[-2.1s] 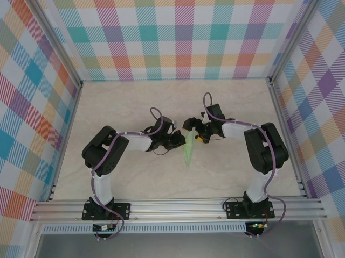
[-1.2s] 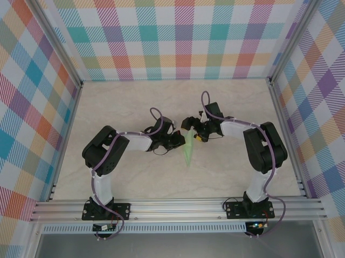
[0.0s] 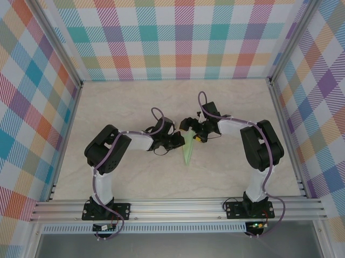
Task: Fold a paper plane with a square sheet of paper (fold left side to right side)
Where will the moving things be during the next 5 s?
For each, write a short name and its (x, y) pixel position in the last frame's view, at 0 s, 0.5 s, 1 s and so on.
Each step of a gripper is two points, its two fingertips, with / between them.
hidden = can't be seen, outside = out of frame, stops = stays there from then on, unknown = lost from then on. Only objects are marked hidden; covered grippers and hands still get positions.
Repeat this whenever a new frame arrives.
robot's left gripper: (184, 143)/(184, 143) (184, 143)/(184, 143) (185, 143)/(185, 143) (185, 143)/(185, 143) (185, 143)/(185, 143) (185, 143)/(185, 143) (183, 144)/(184, 143) (181, 147)/(183, 146) (193, 154)/(195, 153) (193, 157)/(195, 157) (193, 159)/(195, 159)
robot's right gripper: (180, 130)/(193, 138) (180, 130)/(193, 138) (183, 128)/(194, 135) (187, 137)/(189, 138) (187, 141)/(190, 142) (189, 142)/(191, 143) stops

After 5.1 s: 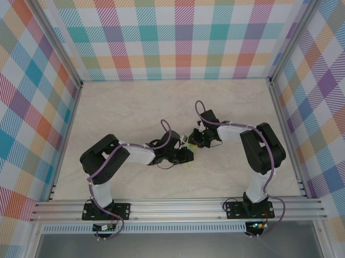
green paper plane: (190, 148) (190, 148) (191, 149) (192, 149) (192, 148) (192, 147) (191, 146) (191, 141) (194, 131) (192, 136) (190, 140)
robot's left gripper: (192, 159)/(194, 159) (192, 160)/(194, 160) (194, 162)/(196, 162) (194, 163)/(196, 162) (194, 163)/(195, 162) (194, 162)/(195, 162) (193, 161)/(195, 160) (193, 159)/(195, 159) (191, 161)/(193, 161) (192, 142)/(194, 141) (193, 148)/(194, 148)
robot's right gripper: (189, 144)/(191, 144) (189, 144)/(191, 144) (190, 144)/(193, 145) (195, 145)/(196, 146) (191, 149)/(192, 150) (193, 144)/(194, 144) (193, 138)/(195, 138) (194, 132)/(195, 133) (198, 123)/(199, 123) (192, 132)/(194, 132) (192, 132)/(193, 132)

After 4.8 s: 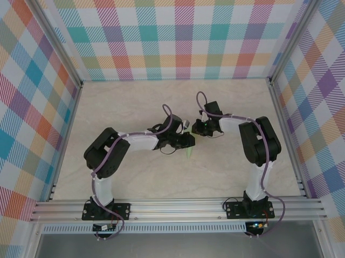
green paper plane: (190, 139) (189, 140) (189, 140) (190, 140) (190, 139) (190, 139) (189, 141) (189, 141) (187, 148) (189, 151) (190, 151)
robot's left gripper: (194, 144)/(195, 143) (192, 149)/(193, 149) (193, 149)/(193, 149) (193, 149)/(193, 149) (193, 149)/(193, 149) (193, 149)/(193, 149) (180, 133)/(187, 133) (160, 136)/(169, 136) (155, 133)/(165, 132) (153, 133)/(163, 133) (148, 134)/(163, 133)
robot's right gripper: (192, 132)/(194, 132) (192, 132)/(193, 132) (190, 132)/(191, 132) (195, 129)/(196, 130) (195, 126)/(196, 126) (197, 122)/(199, 123) (199, 121)/(209, 124) (191, 143)/(196, 143) (186, 143)/(186, 143) (194, 150)/(202, 151) (193, 157)/(201, 156)

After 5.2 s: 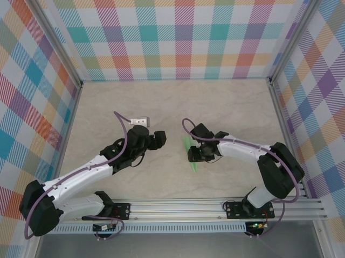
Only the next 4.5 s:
green paper plane: (190, 151) (190, 152) (191, 138) (191, 126) stops
robot's left gripper: (148, 134)/(163, 134) (147, 135)/(162, 134) (143, 138)/(159, 138) (141, 139)/(157, 139) (142, 139)/(158, 139) (142, 141)/(160, 141) (127, 134)/(145, 129) (100, 137)/(120, 130) (102, 136)/(121, 132) (109, 130)/(127, 128)
robot's right gripper: (191, 159)/(198, 158) (190, 159)/(193, 159) (190, 132)/(191, 132) (189, 134)/(192, 133) (187, 134)/(192, 134) (187, 133)/(195, 132) (193, 124)/(213, 122) (231, 134)/(250, 136) (228, 126)/(246, 126) (229, 123)/(247, 123)

